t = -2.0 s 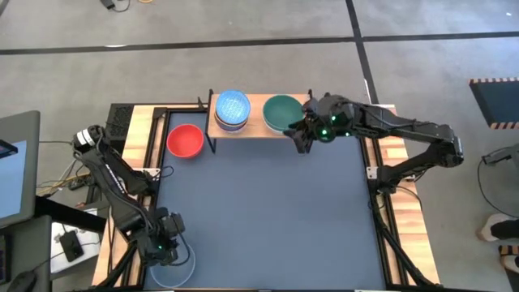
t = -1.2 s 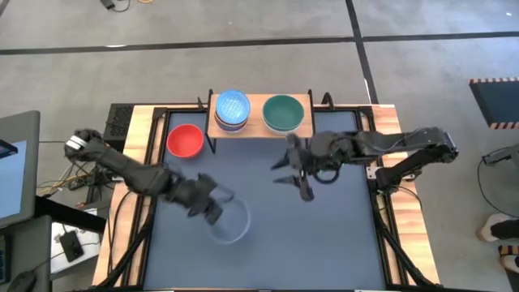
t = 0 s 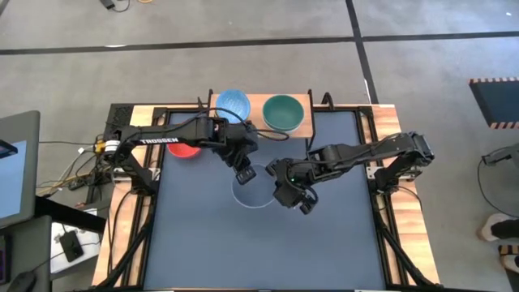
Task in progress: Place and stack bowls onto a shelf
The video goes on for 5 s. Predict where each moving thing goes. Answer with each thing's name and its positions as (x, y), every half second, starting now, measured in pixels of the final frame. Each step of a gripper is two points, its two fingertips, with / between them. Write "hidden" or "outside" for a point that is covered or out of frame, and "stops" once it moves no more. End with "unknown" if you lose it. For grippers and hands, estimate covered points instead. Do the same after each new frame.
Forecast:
plain blue bowl: (254, 187) (263, 154) (268, 130) (274, 107) (282, 83) (290, 90) (291, 104) stops
robot's left gripper: (249, 171)/(249, 171) (238, 154)/(240, 159) (204, 134)/(211, 142) (201, 146)/(208, 154) (201, 147)/(208, 154) (201, 148)/(208, 155) (200, 145)/(207, 151) (192, 155)/(199, 162) (184, 159)/(189, 166) (185, 158)/(190, 165) (187, 161)/(190, 166)
robot's right gripper: (276, 191)/(274, 189) (278, 173)/(278, 173) (285, 118)/(285, 117) (282, 123)/(282, 122) (285, 104)/(285, 103) (291, 108)/(291, 107) (293, 123)/(293, 121) (294, 124)/(296, 115) (302, 120)/(305, 109) stops

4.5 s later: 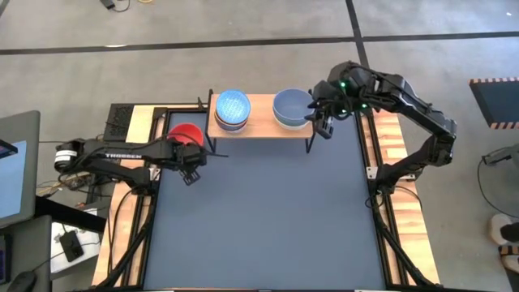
red bowl: (185, 140) (186, 137) (186, 135) (187, 133) (187, 133) (187, 133) (187, 133) (187, 133) (189, 140) (193, 150) (209, 167)
robot's left gripper: (185, 158)/(190, 165) (187, 161)/(190, 166) (193, 176)/(193, 176) (205, 185)/(205, 185) (200, 162)/(200, 162) (179, 159)/(184, 159) (161, 144)/(172, 140) (164, 142)/(175, 138) (174, 144)/(175, 144) (177, 147)/(177, 147) (185, 174)/(185, 174)
robot's right gripper: (305, 118)/(308, 108) (304, 121)/(307, 111) (303, 131)/(305, 120) (289, 155)/(289, 143) (290, 164)/(290, 152) (291, 161)/(291, 149) (291, 153)/(291, 141) (292, 145)/(293, 134) (294, 145)/(294, 133) (291, 150)/(291, 139) (284, 164)/(285, 152)

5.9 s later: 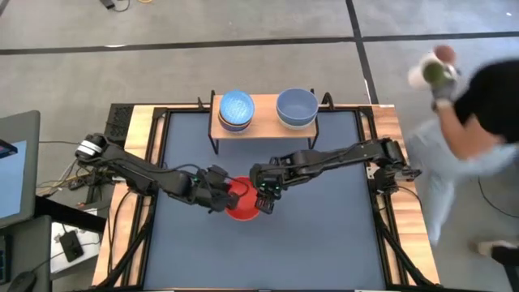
red bowl: (242, 199) (255, 201) (275, 164) (295, 114) (300, 99) (297, 102) stops
robot's left gripper: (231, 186)/(231, 186) (244, 184)/(244, 184) (241, 176)/(247, 183) (236, 165)/(244, 173) (236, 163)/(244, 171) (234, 163)/(242, 171) (230, 153)/(238, 160) (230, 134)/(233, 139) (240, 147)/(240, 147) (240, 152)/(240, 153) (225, 153)/(225, 153)
robot's right gripper: (258, 196)/(262, 186) (267, 192)/(269, 187) (281, 158)/(281, 157) (319, 83)/(320, 83) (311, 95)/(312, 94) (305, 93)/(312, 90) (316, 87)/(323, 81) (324, 121)/(327, 114) (336, 155)/(336, 154) (345, 152)/(345, 152) (343, 167)/(343, 167)

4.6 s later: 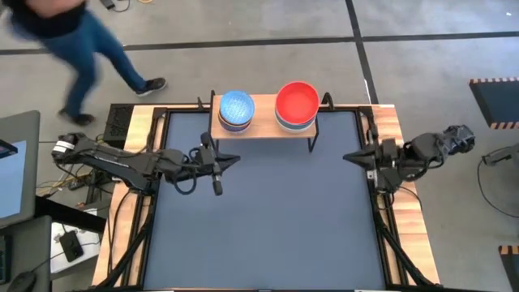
robot's left gripper: (241, 156)/(241, 156) (218, 148)/(218, 148) (222, 164)/(222, 164) (210, 159)/(210, 159) (205, 156)/(205, 156) (217, 162)/(217, 162) (223, 167)/(223, 167) (203, 169)/(203, 169) (200, 174)/(200, 174) (203, 183)/(203, 183) (202, 185)/(202, 185)
robot's right gripper: (344, 157)/(344, 157) (348, 164)/(348, 163) (352, 175)/(352, 175) (351, 179)/(351, 179) (352, 179)/(351, 178) (336, 185)/(336, 185) (335, 188)/(335, 188) (335, 188)/(335, 188) (336, 190)/(335, 189) (331, 194)/(331, 194) (331, 195)/(331, 194)

